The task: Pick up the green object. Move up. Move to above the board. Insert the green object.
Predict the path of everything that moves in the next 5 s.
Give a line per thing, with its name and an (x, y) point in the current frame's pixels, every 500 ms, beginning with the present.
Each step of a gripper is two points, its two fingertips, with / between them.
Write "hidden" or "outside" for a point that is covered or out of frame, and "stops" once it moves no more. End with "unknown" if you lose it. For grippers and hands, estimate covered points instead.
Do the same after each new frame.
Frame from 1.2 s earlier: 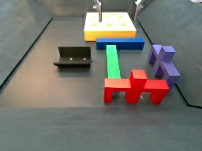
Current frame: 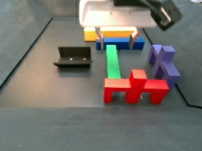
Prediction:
green bar: (113, 65) (113, 65) (113, 65) (113, 65) (113, 65) (117, 65) (118, 66) (119, 64) (121, 62) (125, 47) (135, 9)
gripper: (103, 48)/(129, 48) (105, 60)/(129, 60) (103, 64)/(127, 63) (103, 64)/(126, 64) (104, 65)/(127, 65) (110, 65)/(120, 65) (111, 66)/(121, 66) (111, 64)/(121, 64) (112, 65)/(122, 65) (113, 49)/(125, 49) outside

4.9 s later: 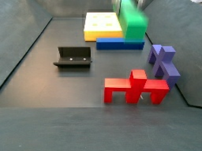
green bar: (132, 17) hidden hidden hidden hidden hidden hidden (114, 3) (115, 10) (117, 15) (117, 18)
gripper: (118, 9)/(133, 9) outside outside outside outside outside outside outside (109, 8)/(117, 8) (112, 14)/(119, 14) (113, 17)/(120, 17)

